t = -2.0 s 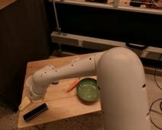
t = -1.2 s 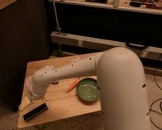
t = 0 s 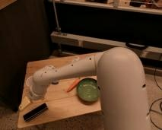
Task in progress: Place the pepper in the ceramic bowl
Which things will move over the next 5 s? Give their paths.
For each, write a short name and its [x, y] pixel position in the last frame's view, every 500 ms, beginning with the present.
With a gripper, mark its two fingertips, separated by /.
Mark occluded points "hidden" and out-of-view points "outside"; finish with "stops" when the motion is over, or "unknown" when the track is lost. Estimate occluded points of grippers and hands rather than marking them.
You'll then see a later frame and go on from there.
robot's right gripper: [21, 109]/[39, 99] [23, 105]/[42, 95] [35, 83]/[56, 78] [55, 74]/[76, 74] [61, 74]/[79, 74] [60, 73]/[77, 73] [54, 73]/[71, 73] [58, 76]/[75, 77] [60, 77]/[76, 76] [63, 77]/[79, 75] [67, 76]/[81, 74]

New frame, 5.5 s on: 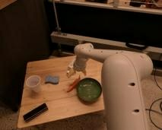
orange carrot-shaped pepper: [73, 85] [73, 85] [73, 85] [73, 85] [73, 85] [72, 87] [72, 85] [71, 82] [71, 79] [78, 84] [84, 88]
robot's right gripper: [69, 77]/[83, 74] [68, 78]/[82, 75] [68, 80]/[81, 78] [66, 81]/[81, 79] [65, 81]/[79, 80] [69, 82]/[75, 81] [71, 81]/[72, 81] [70, 76]/[71, 76] [73, 71]/[74, 71] [80, 76]/[82, 76] [89, 81]/[90, 81]

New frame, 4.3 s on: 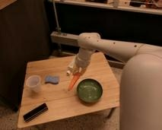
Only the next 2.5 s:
orange carrot-shaped pepper: [74, 81] [83, 88] [86, 90] [90, 88] [93, 87] [92, 88]
robot's right gripper: [78, 74]/[79, 74] [86, 79]/[87, 79] [90, 81]/[91, 81] [93, 81]/[95, 81] [96, 80]/[98, 80] [90, 81]/[101, 82]

